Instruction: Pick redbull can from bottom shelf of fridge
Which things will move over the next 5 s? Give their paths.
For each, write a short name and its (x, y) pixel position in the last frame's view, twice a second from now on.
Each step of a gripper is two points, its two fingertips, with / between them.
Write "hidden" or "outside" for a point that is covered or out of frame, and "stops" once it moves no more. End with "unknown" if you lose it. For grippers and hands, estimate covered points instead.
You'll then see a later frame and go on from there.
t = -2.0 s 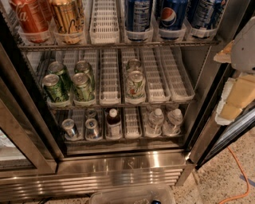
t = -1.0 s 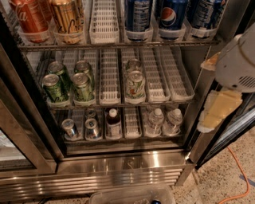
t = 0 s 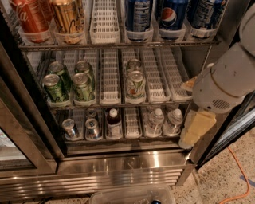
robot gripper: (181, 86)/(184, 147) (155, 116)/(162, 178) (124, 141)/(135, 202) (92, 147)/(112, 202) (89, 160)/(107, 202) (87, 174)/(101, 202) (90, 181)/(100, 202) (89, 177)/(89, 202) (90, 173)/(84, 202) (90, 171)/(80, 202) (89, 162)/(70, 202)

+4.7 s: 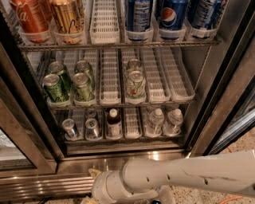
robot gripper: (89, 170)/(79, 202) (89, 158)/(66, 202) (87, 150)/(60, 197) (84, 144)/(58, 189) (81, 137)/(56, 180) (78, 136)/(50, 177) (74, 135)/(43, 173) (76, 134)/(45, 170) (80, 134)/(46, 167) (80, 135)/(47, 164) (73, 137)/(49, 159)

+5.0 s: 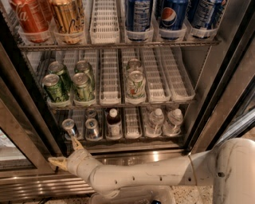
robot gripper: (73, 137)/(49, 159) (73, 135)/(48, 158) (76, 135)/(52, 157) (80, 135)/(56, 154) (82, 134)/(59, 153) (81, 133)/(61, 148) (80, 131)/(62, 144) (85, 131)/(67, 143) (84, 129)/(67, 140) (82, 126)/(65, 137) (80, 124)/(63, 134)

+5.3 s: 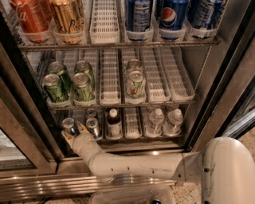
silver and blue Red Bull can: (71, 128) (71, 129) (71, 129) (72, 129) (72, 129) (71, 128) (73, 130) (77, 134) (80, 134) (80, 132) (77, 132)
robot gripper: (78, 123)/(62, 132) (78, 123)/(63, 132) (77, 123)/(63, 133) (77, 123)/(63, 133) (77, 122)/(63, 133) (76, 120)/(62, 132) (78, 122)/(64, 135) (82, 125)/(68, 138) (84, 124)/(70, 139) (83, 122)/(70, 139) (79, 121)/(67, 139)

